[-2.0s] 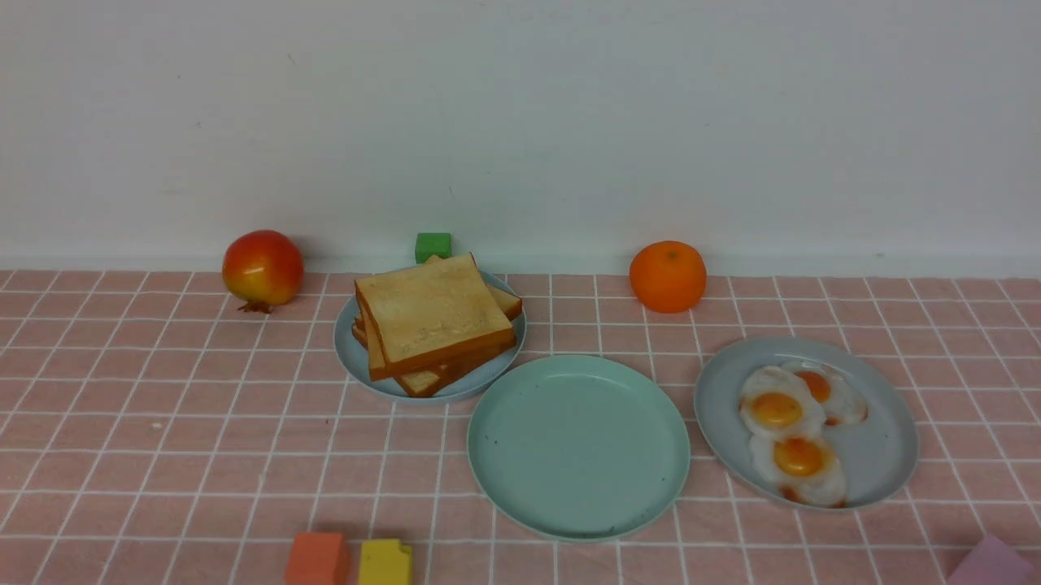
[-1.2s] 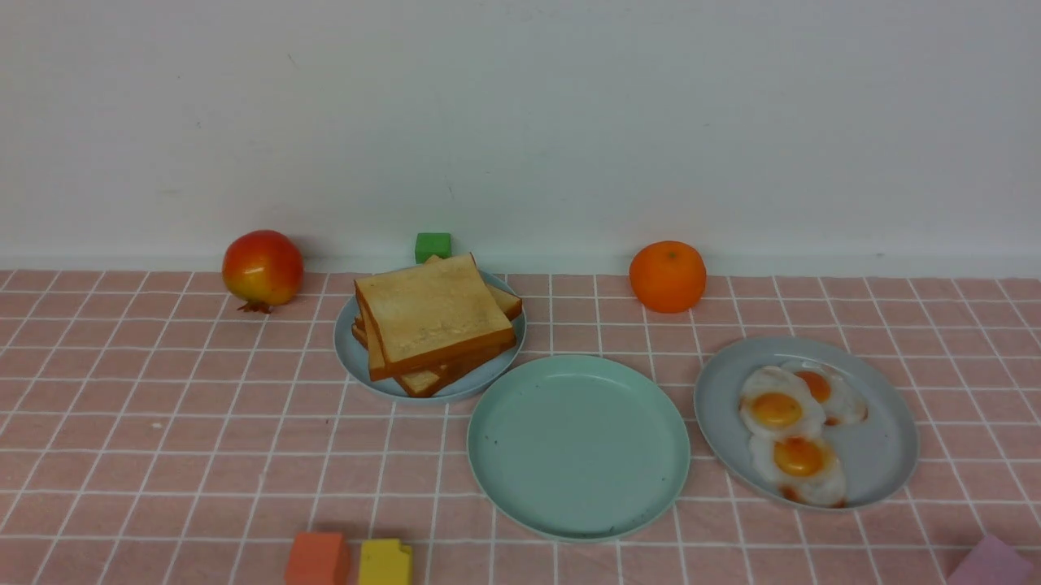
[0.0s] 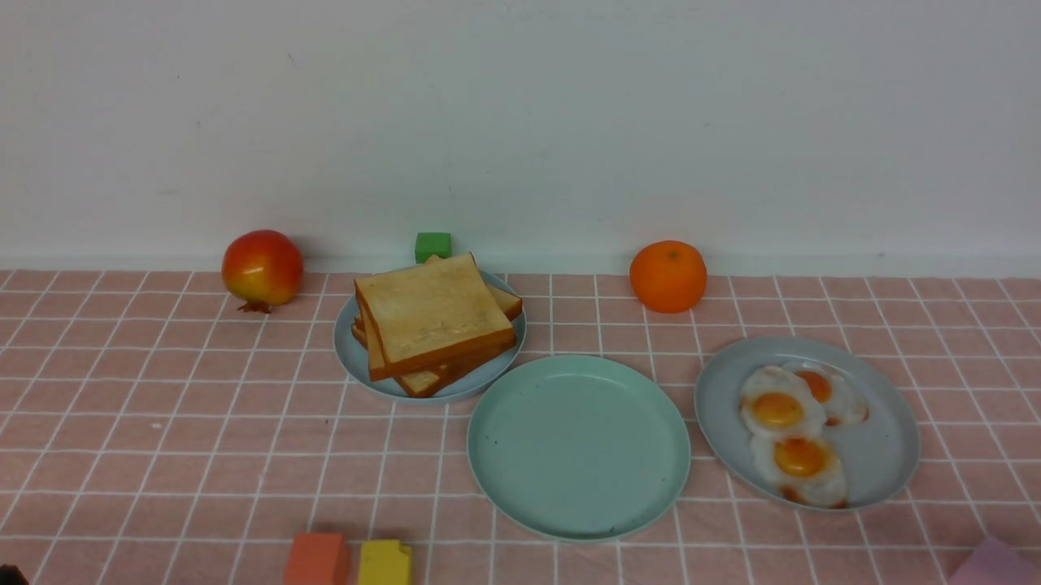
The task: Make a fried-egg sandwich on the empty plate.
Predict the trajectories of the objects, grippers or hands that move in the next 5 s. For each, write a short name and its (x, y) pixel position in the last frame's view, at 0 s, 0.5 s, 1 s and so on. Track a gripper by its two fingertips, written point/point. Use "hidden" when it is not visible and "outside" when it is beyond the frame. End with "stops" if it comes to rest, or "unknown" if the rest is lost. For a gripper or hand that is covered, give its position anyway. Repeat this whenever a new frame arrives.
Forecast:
toast slice: (433, 314) (433, 314) (433, 314) (433, 314) (433, 314) (433, 314) (433, 316) (433, 318) (545, 310) (571, 419) (563, 432)
robot's left gripper: outside outside (62, 288)/(96, 268) (253, 336)/(281, 320) (367, 294)/(405, 273) (370, 312)/(401, 297) (368, 318)/(397, 305) (380, 309)/(381, 309) (486, 289)/(487, 289) (520, 401)/(523, 400) (476, 388)/(521, 377)
robot's right gripper: outside outside outside (915, 465)/(950, 468) (911, 465)/(945, 468) (911, 465)/(945, 468) (910, 464)/(945, 467) (910, 465)/(945, 468) (913, 461)/(948, 464) (923, 429)/(962, 439) (854, 401)/(895, 424)

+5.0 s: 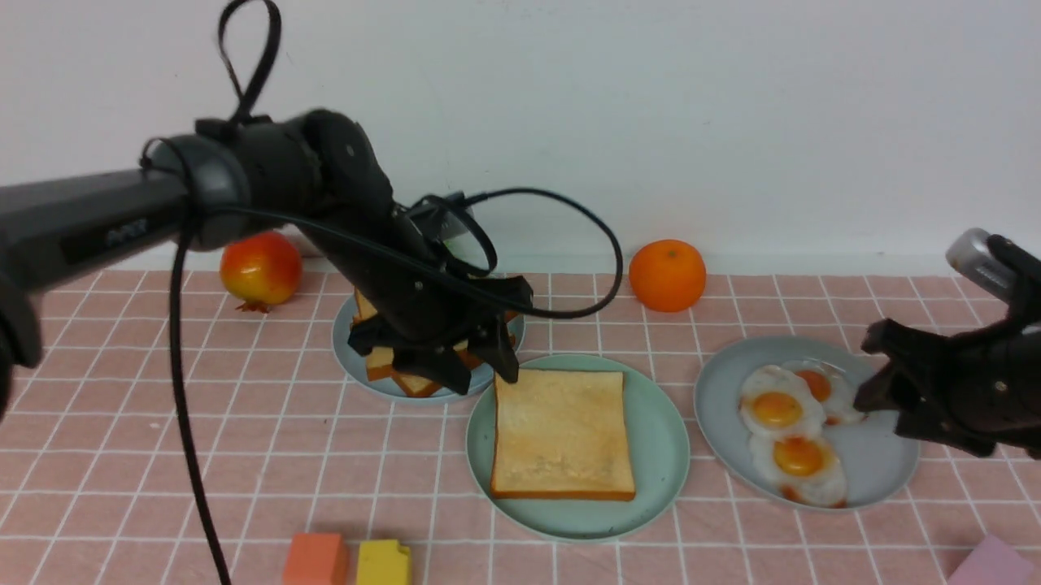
robot's left gripper: (476, 388)/(521, 377) (430, 304)/(485, 296) (429, 302)/(483, 294) (428, 302)/(483, 294) (423, 301)/(477, 295) (390, 306)/(445, 302) (387, 312)/(443, 307) stops
robot's right gripper: (854, 401)/(895, 424) (804, 393)/(838, 415) (798, 403)/(829, 427) (811, 404)/(816, 409) (810, 349)/(810, 349) (747, 345)/(751, 348) (790, 338)/(824, 346) (784, 366)/(811, 367) (790, 407)/(823, 423) (784, 411)/(804, 423) (815, 410)/(815, 410)

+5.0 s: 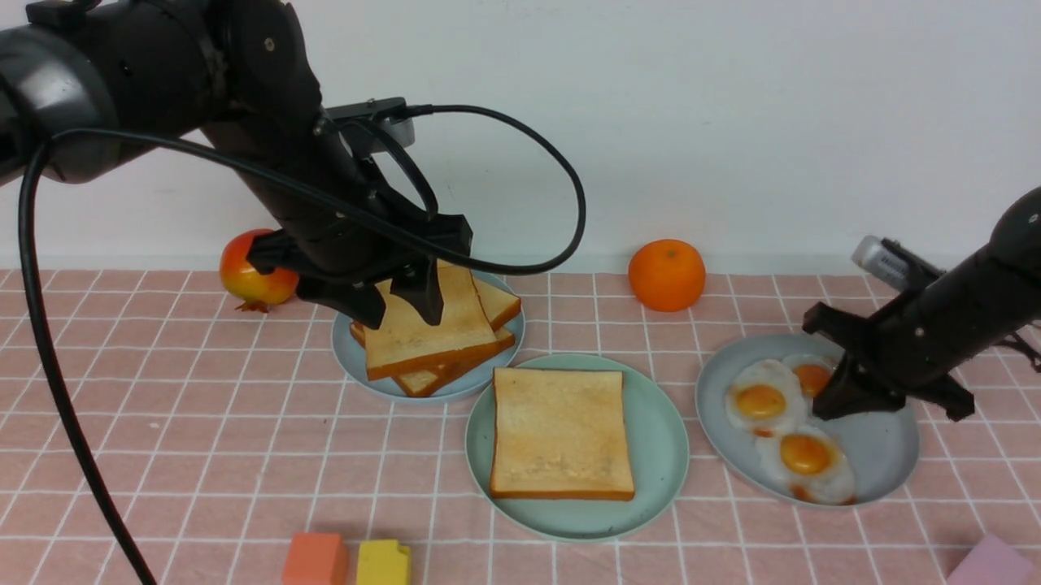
fried egg: (765, 398) (765, 398) (765, 398) (765, 398) (765, 398) (765, 398) (762, 398) (752, 395) (747, 390) (613, 380) (560, 407)
robot's left gripper: (385, 317)/(441, 312) (384, 319)/(440, 315) (415, 329)/(470, 323) (477, 350)/(528, 341) (478, 354)/(529, 344) (478, 355)/(529, 346) (478, 355)/(529, 345) (474, 355)/(525, 347) (468, 356)/(519, 349) (366, 321)/(417, 308) (325, 329)/(372, 309)
robot's right gripper: (815, 410)/(815, 410) (758, 407)/(786, 397) (790, 399)/(842, 396) (775, 373)/(808, 402) (774, 368)/(807, 396) (793, 378)/(826, 407) (772, 385)/(803, 415) (771, 399)/(781, 409) (778, 378)/(783, 383) (640, 333)/(644, 337) (584, 404)/(596, 414)

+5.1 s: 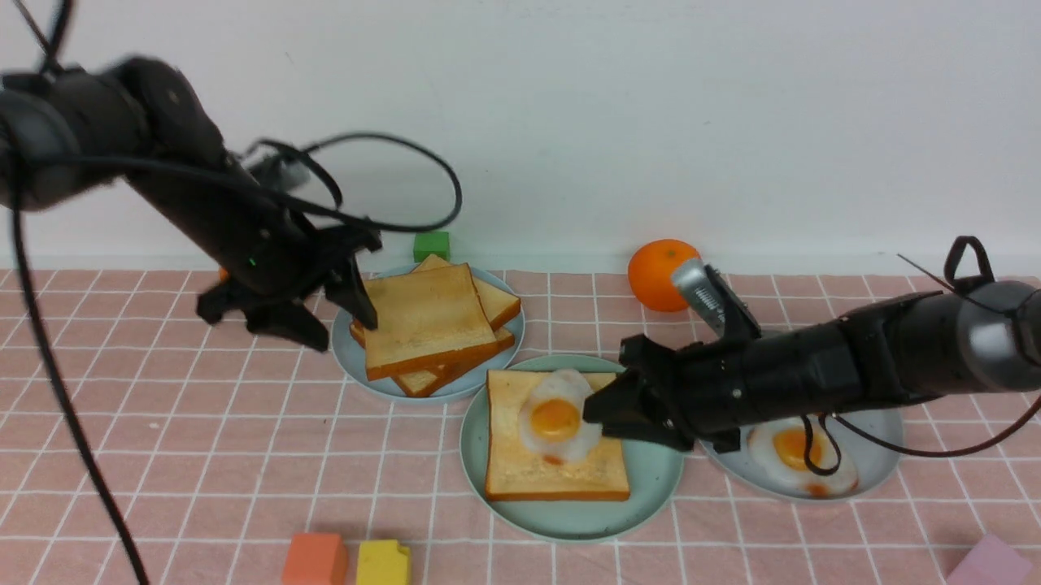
toast slice: (428, 322) (432, 319) (442, 321) (538, 316) (565, 408) (558, 413) (552, 417) stops
robot's left gripper: (331, 341)/(377, 320) (376, 371)/(414, 349) (374, 363)/(382, 359) (492, 375)/(501, 373) (505, 458)/(513, 456) (438, 442)/(494, 434) (381, 302)/(417, 296) (88, 446)/(90, 446) outside outside outside
robot's right gripper: (583, 410)/(601, 423) (573, 362)/(610, 386) (648, 244)/(672, 269) (837, 269)/(879, 281) (859, 285)/(906, 295) (930, 347)/(974, 338) outside outside outside outside outside

